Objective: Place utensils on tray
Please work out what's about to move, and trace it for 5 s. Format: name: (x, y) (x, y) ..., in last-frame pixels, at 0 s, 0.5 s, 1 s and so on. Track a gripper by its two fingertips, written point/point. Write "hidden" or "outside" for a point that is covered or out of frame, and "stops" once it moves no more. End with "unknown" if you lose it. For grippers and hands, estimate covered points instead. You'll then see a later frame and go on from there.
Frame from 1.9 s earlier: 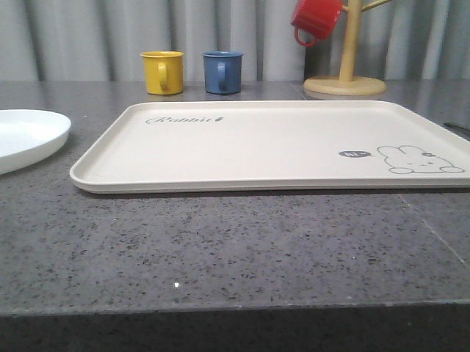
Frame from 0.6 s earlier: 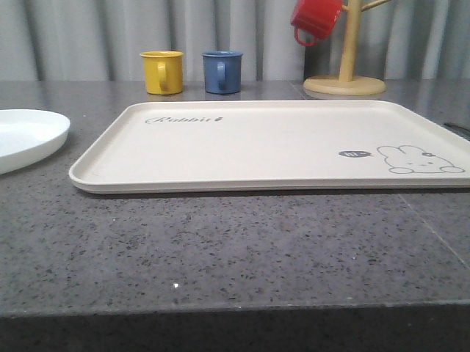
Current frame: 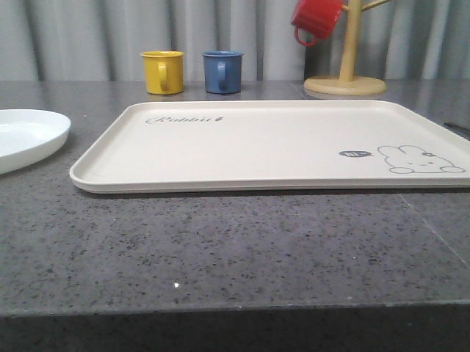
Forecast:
white plate: (28, 139) (28, 139) (28, 139) (28, 139) (28, 139) (28, 139) (31, 139) (45, 33) (172, 73) (202, 141) (203, 142)
left gripper: outside outside outside outside outside outside outside outside (100, 70)/(110, 63) (130, 123)/(141, 116) (118, 120)/(147, 109)

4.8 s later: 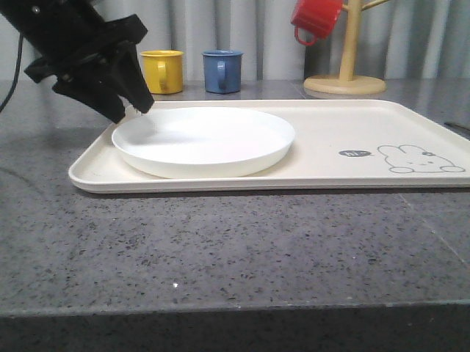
metal fork: (459, 128) (459, 128) (459, 128) (459, 128) (459, 128) (459, 128) (459, 128) (459, 128) (459, 128) (459, 116) (412, 88)

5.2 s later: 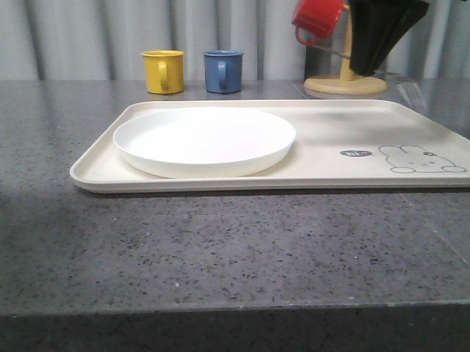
metal fork: (378, 73) (345, 139) (343, 145) stops
metal chopsticks: hidden hidden hidden hidden hidden hidden hidden hidden (386, 106) (383, 115) (376, 129)
right gripper: (355, 72)/(366, 74) (330, 134)/(340, 135) (317, 132)/(349, 134) (444, 29)/(469, 29) outside outside outside outside (383, 111)/(398, 115) outside outside

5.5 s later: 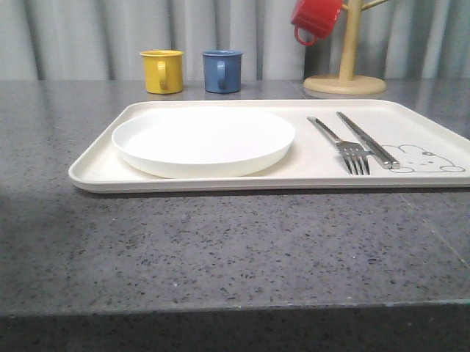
metal spoon: hidden hidden hidden hidden hidden (442, 94) (430, 144) (433, 148) stops
right gripper: outside outside outside outside outside (438, 98)/(451, 102) (411, 138)/(423, 140) (418, 113)/(441, 115) outside outside outside

